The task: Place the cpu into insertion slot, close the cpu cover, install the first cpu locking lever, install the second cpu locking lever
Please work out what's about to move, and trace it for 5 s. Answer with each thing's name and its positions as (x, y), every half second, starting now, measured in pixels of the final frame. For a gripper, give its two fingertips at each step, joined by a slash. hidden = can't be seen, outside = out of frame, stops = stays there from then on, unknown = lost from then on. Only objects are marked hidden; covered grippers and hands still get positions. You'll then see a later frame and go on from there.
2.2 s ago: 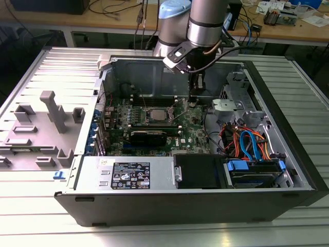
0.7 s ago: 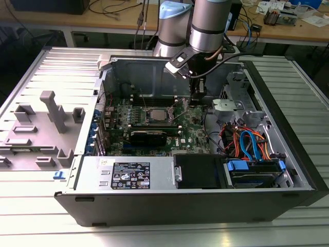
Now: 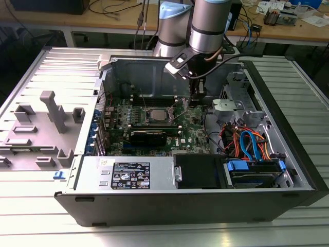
gripper: (193, 105)/(193, 105) (192, 106)/(192, 106) (191, 106)/(191, 106) (191, 106)/(191, 106) (190, 106)/(190, 106) (188, 106)/(188, 106) (185, 106)/(185, 106) (182, 106)/(182, 106) stops

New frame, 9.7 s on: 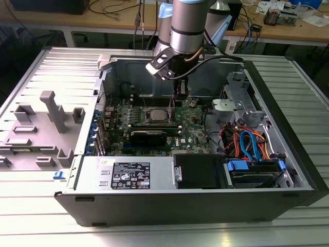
metal CPU socket cover: (171, 107) (171, 107) (171, 107) (171, 107) (169, 107) (164, 111) (159, 114) stops

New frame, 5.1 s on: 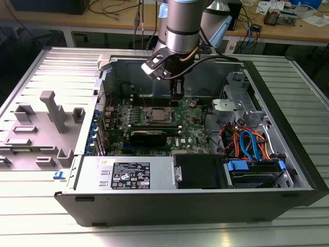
gripper: (174, 106)/(174, 105) (173, 106)/(173, 105) (173, 106)/(173, 105) (172, 106)/(172, 105) (172, 106)/(172, 105) (171, 106)/(171, 105) (171, 106)/(171, 105) (171, 106)/(171, 105) (170, 106)/(170, 106) (168, 106)/(168, 106) (167, 107)/(167, 107)

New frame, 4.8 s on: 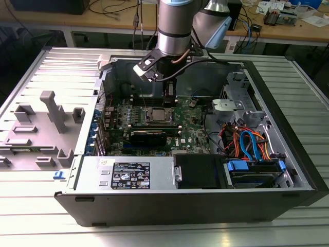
gripper: (167, 107)/(167, 107) (167, 107)/(167, 107) (164, 108)/(164, 108) (161, 109)/(161, 109) (155, 110)/(155, 109) (152, 111)/(152, 111) (151, 114)/(151, 114) (151, 114)/(151, 114) (153, 112)/(153, 112) (159, 113)/(159, 112) (160, 114)/(160, 114)

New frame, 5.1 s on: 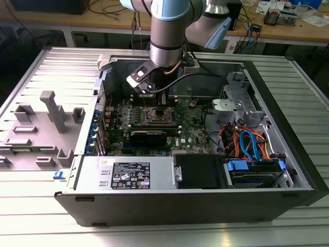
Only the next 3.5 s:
gripper: (160, 114)/(160, 114) (160, 114)/(160, 114) (160, 114)/(160, 114) (160, 114)/(160, 114) (160, 111)/(160, 110) (160, 108)/(160, 108) (160, 104)/(160, 104) (160, 102)/(160, 102)

